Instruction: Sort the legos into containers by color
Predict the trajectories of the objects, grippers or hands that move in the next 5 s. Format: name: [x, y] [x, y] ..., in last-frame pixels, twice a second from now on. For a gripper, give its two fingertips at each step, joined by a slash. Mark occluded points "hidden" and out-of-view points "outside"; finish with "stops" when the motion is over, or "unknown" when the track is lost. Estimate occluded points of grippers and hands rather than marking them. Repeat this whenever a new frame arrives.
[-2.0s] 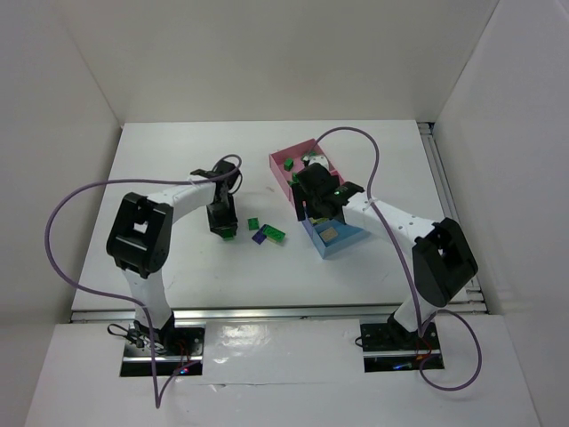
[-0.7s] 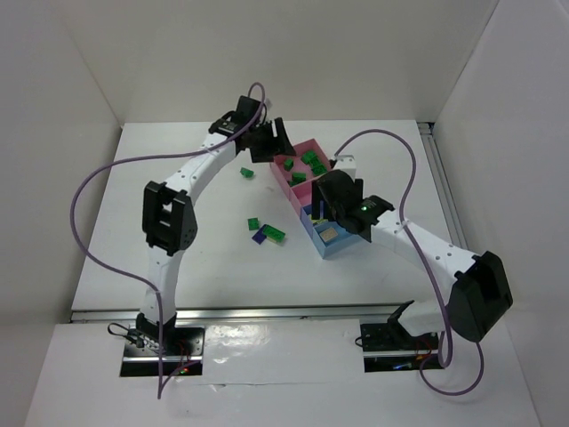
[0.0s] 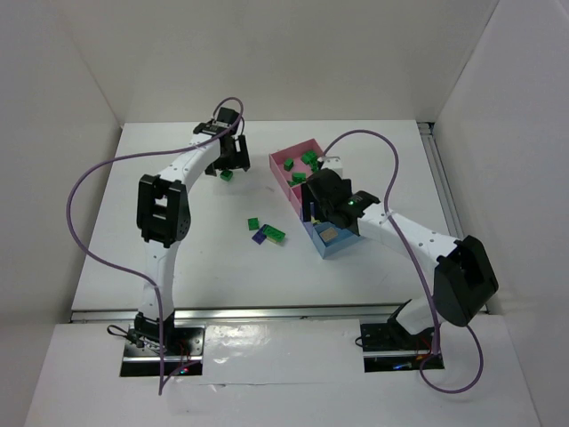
small green lego brick: [227, 175] [227, 175] [231, 175] hidden hidden [298, 162] stops
square green lego brick: [253, 223] [253, 223] [253, 223] [253, 223] [253, 223] [253, 223] [253, 223] hidden hidden hidden [304, 159]
robot's left gripper: [216, 174]/[241, 170] [213, 176]/[235, 177] [226, 175]/[230, 175] [263, 159]/[268, 159] [280, 157]/[302, 157] [203, 180]/[230, 171] [176, 194]/[203, 181] [175, 195]/[201, 183] [180, 194]/[204, 182] [187, 197]/[212, 187] [189, 198]/[215, 189]
robot's right gripper: [309, 211]/[336, 208] [307, 213]/[334, 210] [307, 212]/[334, 207] [328, 195]/[356, 192] [325, 193]/[354, 192] [263, 219]/[287, 208] [246, 228]/[267, 219] [246, 219]/[255, 215] [280, 170]/[290, 168] [274, 196]/[297, 188] [260, 231]/[277, 216]

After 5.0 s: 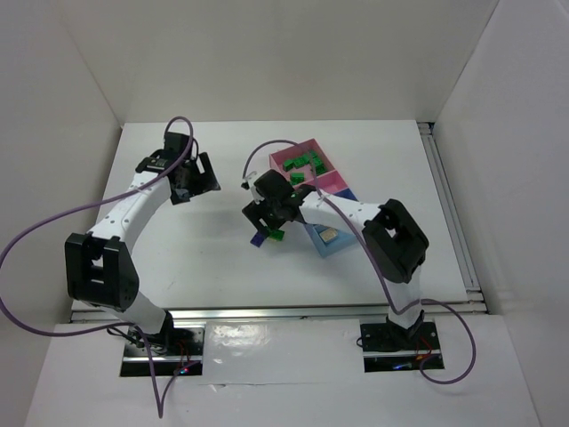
long green lego brick: [274, 233] [275, 234] [277, 232] [282, 202] [280, 195] [281, 197] [285, 197] [299, 180] [310, 173] stops
lime lego brick: [274, 239] hidden hidden [279, 203] [276, 200] [277, 204] [282, 204] [338, 203] [336, 207] stops
robot's left gripper: [189, 198]/[215, 189] [189, 198]/[215, 188] [197, 195]/[223, 187] [246, 206]/[255, 201] [271, 205]/[274, 205] [274, 202]/[274, 202] [275, 202]/[275, 202] [262, 202]/[262, 202] [260, 202]/[260, 202] [258, 198]/[258, 198] [250, 194]/[250, 194]
robot's right gripper: [260, 232]/[277, 217] [266, 238]/[275, 229] [271, 234]/[278, 227] [277, 196]/[283, 193] [274, 194]/[277, 193] [275, 197]/[278, 196] [281, 196]/[285, 195] [295, 179]/[301, 179] [294, 159]/[301, 161] [298, 159]/[306, 161] [301, 162]/[310, 164]

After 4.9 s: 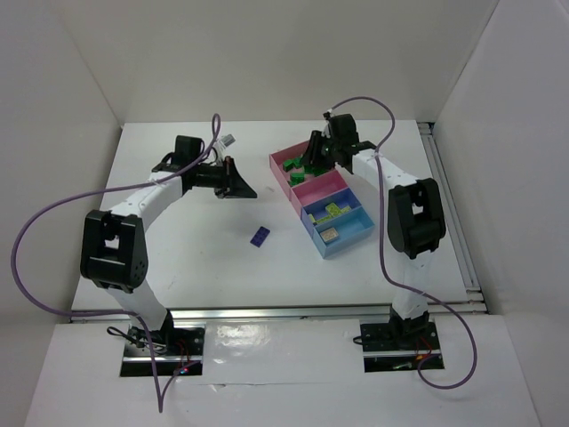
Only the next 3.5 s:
dark blue lego brick: [260, 236] [260, 236] [260, 236] [259, 236] [253, 235] [252, 234] [268, 227] [300, 199]
robot's left gripper: [255, 196]/[255, 196] [231, 204]/[249, 200] [205, 202]/[224, 194] [205, 203]/[224, 194] [190, 203]/[210, 193] [180, 206]/[199, 195] stops
robot's right gripper: [301, 163]/[309, 165] [288, 158]/[311, 159] [258, 227]/[281, 215] [251, 243]/[275, 236] [244, 239]/[261, 233] [247, 232]/[258, 227] [261, 229]/[271, 225] [309, 181]/[320, 182]

